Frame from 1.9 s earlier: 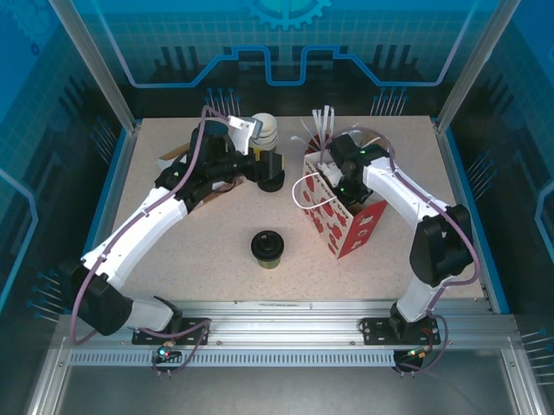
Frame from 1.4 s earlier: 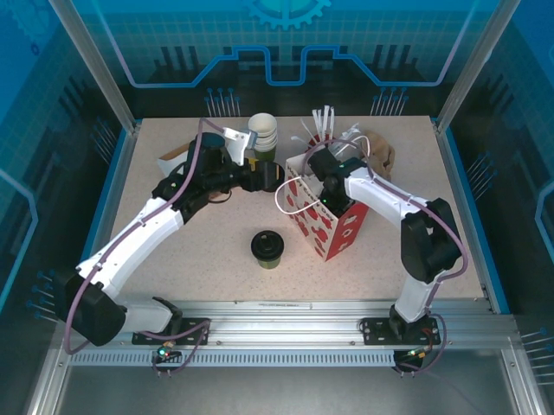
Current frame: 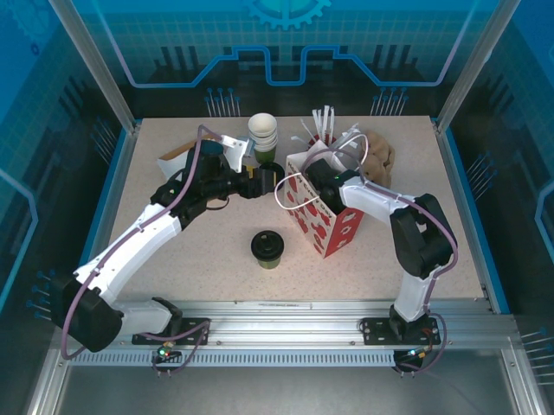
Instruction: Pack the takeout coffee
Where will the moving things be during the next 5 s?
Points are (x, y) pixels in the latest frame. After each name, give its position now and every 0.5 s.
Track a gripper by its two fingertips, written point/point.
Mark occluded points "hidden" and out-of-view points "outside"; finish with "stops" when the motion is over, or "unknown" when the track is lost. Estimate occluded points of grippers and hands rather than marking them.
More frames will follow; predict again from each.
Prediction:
robot's left gripper: (258, 171)/(275, 176) (257, 173)/(274, 178) (257, 173)/(274, 178) (256, 177)/(272, 181) (217, 196)/(235, 195) (195, 215)/(214, 209) (198, 216)/(216, 210) stops
robot's right gripper: (312, 223)/(325, 214) (312, 219)/(329, 208) (310, 198)/(329, 187) (312, 161)/(333, 148) (262, 215)/(276, 190) (260, 253)/(274, 224) (261, 255)/(273, 229) (263, 255)/(274, 232) (262, 257)/(273, 235) stops

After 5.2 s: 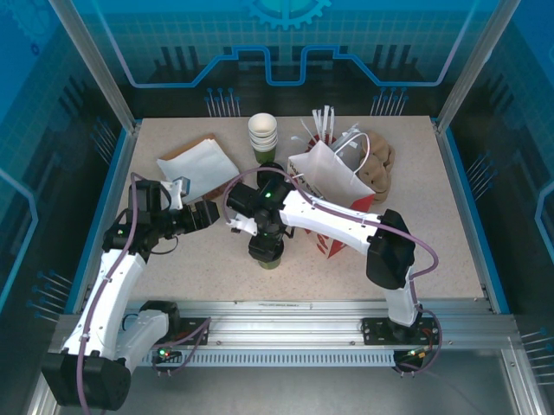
green coffee cup with black lid: (267, 249) (257, 245) (251, 205) (306, 158) (331, 169) (340, 174) (341, 178) (337, 185) (336, 190) (337, 194) (338, 197)
robot's left gripper: (202, 216)/(219, 211) (201, 213)/(218, 208) (196, 169)/(212, 165) (242, 154)/(261, 157) (291, 143)/(307, 153) (306, 148)/(316, 155) (309, 151)/(314, 156) stops
robot's right gripper: (264, 255)/(272, 236) (256, 248)/(264, 229) (250, 214)/(259, 191) (320, 161)/(338, 145) (335, 175)/(354, 161) (342, 179)/(361, 166) (338, 181)/(357, 168) (333, 187)/(351, 174) (331, 191)/(348, 178) (332, 200)/(349, 187) (333, 200)/(350, 188)

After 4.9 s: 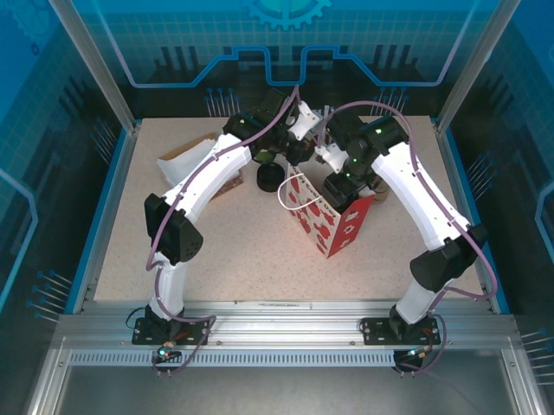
robot's right gripper: (333, 200)/(350, 188) (331, 204)/(347, 192) (330, 207)/(347, 197) (329, 211)/(345, 201) stops

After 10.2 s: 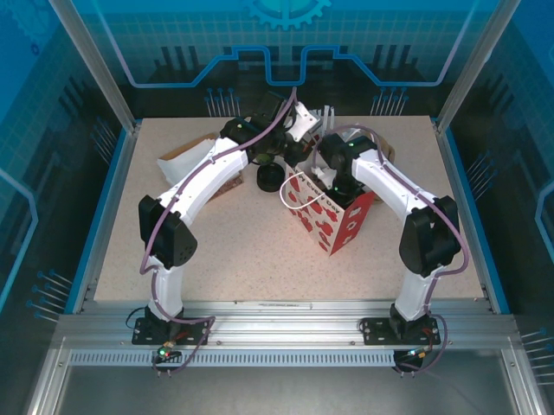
robot's left gripper: (309, 152)/(309, 153) (309, 152)/(309, 153) (309, 152)/(309, 153) (309, 153)/(309, 153) (309, 153)/(309, 153) (306, 150)/(312, 156) (298, 138)/(315, 150) (221, 156)/(239, 155) (211, 172)/(230, 170) (190, 173)/(209, 168) (192, 176)/(211, 172)
robot's right gripper: (328, 216)/(344, 208) (328, 216)/(344, 208) (326, 216)/(345, 205) (324, 209)/(345, 197) (324, 196)/(346, 183) (329, 183)/(352, 168) (314, 184)/(337, 163) (275, 187)/(293, 161) (265, 193)/(283, 167) (260, 196)/(278, 170) (266, 196)/(285, 171)

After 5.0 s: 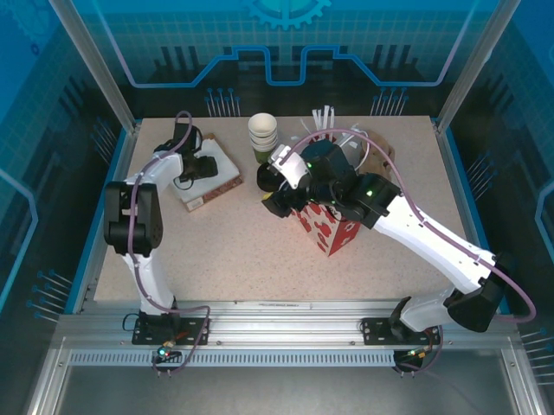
white wrapped straw: (340, 140) hidden (340, 140) (340, 140) (340, 139) (340, 137) (340, 137) (341, 130) (341, 120) (335, 136) (328, 153)
robot's left gripper: (192, 175)/(211, 172) (193, 177)/(212, 174) (201, 153)/(219, 149) (236, 133)/(253, 133) (239, 140)/(257, 139) (239, 141)/(257, 141) (239, 142)/(257, 142) (239, 142)/(257, 142) (242, 141)/(260, 142) (241, 147)/(258, 150) (243, 157)/(260, 161)
robot's right gripper: (267, 196)/(286, 170) (292, 177)/(316, 157) (330, 152)/(359, 140) (384, 117)/(406, 121) (355, 127)/(367, 131) (355, 117)/(362, 120) (352, 115)/(357, 117) (355, 111)/(355, 111) (357, 84)/(358, 84) (359, 70)/(360, 70) (354, 123)/(354, 123)

